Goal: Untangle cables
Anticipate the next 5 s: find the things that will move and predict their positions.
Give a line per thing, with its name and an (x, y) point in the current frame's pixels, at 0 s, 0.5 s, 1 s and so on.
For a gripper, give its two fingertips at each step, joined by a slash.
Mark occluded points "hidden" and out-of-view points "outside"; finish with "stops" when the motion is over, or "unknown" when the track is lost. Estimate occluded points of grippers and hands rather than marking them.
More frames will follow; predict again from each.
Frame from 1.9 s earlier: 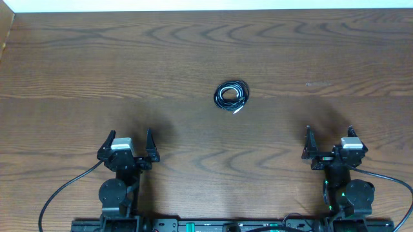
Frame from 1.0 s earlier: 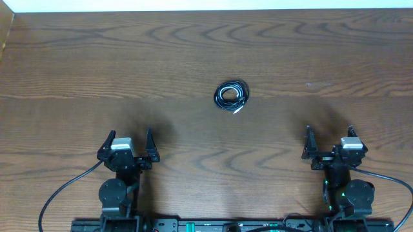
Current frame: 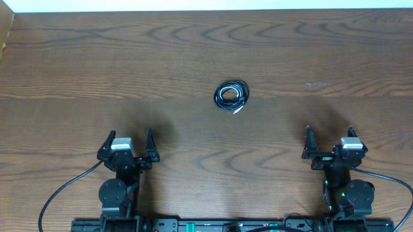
robot's left gripper: (116, 132)/(149, 130) (116, 132)/(149, 130) (116, 132)/(149, 130) (116, 132)/(149, 130) (118, 132)/(151, 130) (119, 120)/(154, 121) (119, 99)/(154, 98) (132, 91)/(164, 88) (149, 92)/(175, 90) (173, 85)/(194, 83) (208, 83)/(227, 83)
robot's right gripper: (310, 129)/(347, 128) (310, 129)/(347, 128) (310, 129)/(347, 128) (310, 129)/(347, 128) (309, 128)/(346, 127) (305, 129)/(341, 124) (301, 100)/(337, 95) (287, 89)/(318, 84) (280, 90)/(308, 85) (280, 90)/(306, 86) (278, 90)/(303, 88)

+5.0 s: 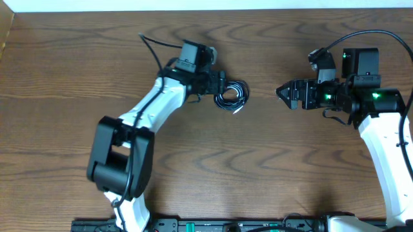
black cable: (232, 95) (232, 95) (232, 94) (224, 99) (222, 103) (224, 104) (227, 103) (230, 102) (231, 104) (218, 99) (193, 89)
white cable: (231, 96) (231, 96) (232, 96) (224, 101) (223, 105) (225, 107) (228, 106) (230, 107) (231, 111) (215, 105) (186, 92)
robot's left gripper: (208, 83)/(227, 83) (218, 90)/(229, 91) (222, 91)/(223, 91) (216, 91)/(217, 91) (214, 99)/(215, 99) (220, 100)/(221, 100) (220, 98)/(220, 98) (226, 94)/(227, 94) (225, 90)/(226, 90) (210, 76)/(211, 76) (190, 64)/(190, 63)
robot's right gripper: (278, 90)/(303, 88) (278, 91)/(303, 88) (278, 91)/(303, 88) (273, 86)/(298, 83) (261, 88)/(281, 84) (248, 95)/(257, 95) (235, 102)/(249, 102) (234, 102)/(246, 102) (242, 102)/(242, 102) (256, 105)/(256, 105) (265, 105)/(265, 105)

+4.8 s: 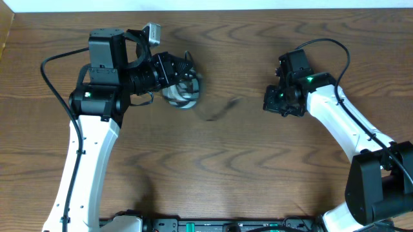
black cable: (190, 88) (199, 91) (191, 96) (187, 98) (188, 96) (189, 94) (190, 92) (213, 101) (240, 108) (249, 107) (241, 100)
white cable: (181, 92) (194, 92) (187, 98) (183, 100) (186, 98) (188, 96) (189, 95) (218, 107) (245, 114) (252, 112) (244, 105)
robot's left gripper: (190, 64)/(191, 63) (188, 64)/(189, 63) (190, 64)/(190, 64) (188, 63)/(189, 63) (187, 63)/(188, 62) (186, 62)/(187, 62) (186, 63)/(187, 62) (181, 82)/(182, 81) (188, 104)/(196, 102) (187, 111)/(201, 108) (192, 107)/(205, 104)
robot's right gripper: (269, 106)/(269, 106) (245, 96)/(252, 94) (225, 95)/(237, 89) (210, 104)/(222, 96) (199, 111)/(208, 105) (198, 106)/(205, 102) (200, 102)/(200, 102) (238, 104)/(238, 104) (255, 111)/(255, 111) (262, 106)/(262, 106) (254, 96)/(254, 96)

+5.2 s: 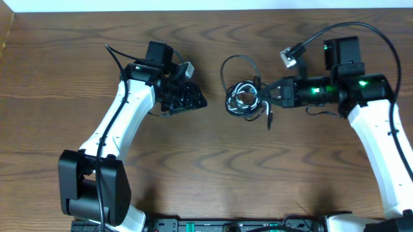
black cable: (244, 95) (270, 92) (267, 93) (249, 91) (252, 95) (255, 94) (255, 94) (255, 95) (253, 95) (248, 96) (238, 97)
white cable: (246, 99) (276, 103) (270, 103) (245, 101) (246, 106) (248, 106) (248, 106) (248, 106) (244, 103) (233, 96) (213, 80)
robot's left gripper: (193, 106)/(206, 104) (194, 105)/(206, 103) (194, 105)/(206, 103) (194, 105)/(206, 103) (194, 105)/(207, 103) (212, 90)/(223, 89) (240, 88)/(252, 88) (238, 88)/(252, 87) (246, 89)/(247, 89) (197, 81)/(199, 81) (179, 74)/(180, 74)
robot's right gripper: (260, 93)/(260, 93) (269, 81)/(269, 81) (264, 70)/(264, 70) (270, 74)/(270, 74) (268, 64)/(268, 64) (280, 65)/(280, 65) (280, 67)/(280, 67) (280, 68)/(280, 68) (281, 70)/(281, 70) (291, 76)/(291, 76) (294, 87)/(294, 87)

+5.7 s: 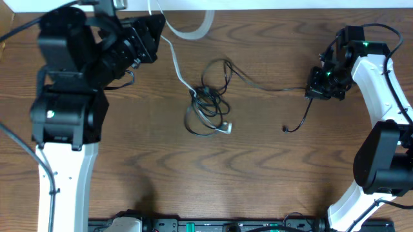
black cable: (225, 99) (221, 100) (221, 98) (224, 99) (227, 100) (227, 100) (227, 100) (235, 100) (245, 101) (256, 102) (256, 100)
white cable: (185, 58) (181, 69) (181, 92) (185, 97) (189, 98) (181, 65) (166, 57) (171, 54) (178, 52) (186, 50) (184, 58)
robot's left gripper: (161, 15)/(162, 15) (167, 3)/(168, 3) (153, 52)/(154, 51) (159, 81)/(160, 81) (172, 60)/(173, 60) outside outside outside outside outside outside
robot's right gripper: (308, 95)/(308, 95) (308, 94)/(308, 94) (328, 82)/(328, 82) (320, 75)/(335, 82) (269, 61)/(291, 62) (226, 72)/(244, 68) (201, 102)/(213, 92) (193, 117)/(201, 107) (208, 119)/(208, 119) (246, 106)/(246, 106) (237, 95)/(249, 92)

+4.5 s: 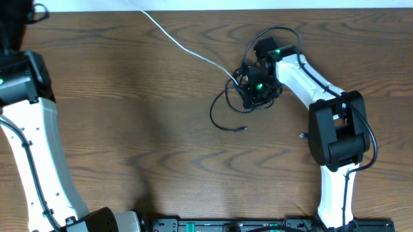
black cable: (256, 102) (256, 100) (256, 100) (256, 100) (250, 99) (241, 98) stops
white cable: (186, 50) (184, 58) (183, 61) (185, 57) (188, 55) (191, 57) (199, 69) (209, 83) (209, 91) (205, 92) (205, 88)
robot's left gripper: outside outside outside outside outside (127, 29)/(127, 29) (172, 54)/(173, 54) (192, 66)/(193, 65) (201, 77)/(201, 76) (201, 75)/(202, 74) (202, 70)/(202, 68)
robot's right gripper: (246, 106)/(246, 106) (237, 95)/(249, 92) (226, 72)/(239, 65) (228, 69)/(228, 69) (245, 33)/(245, 33) (262, 54)/(262, 54) (258, 66)/(258, 66) (238, 76)/(238, 76) (210, 83)/(210, 83) (200, 80)/(205, 79) (206, 76)/(213, 75)

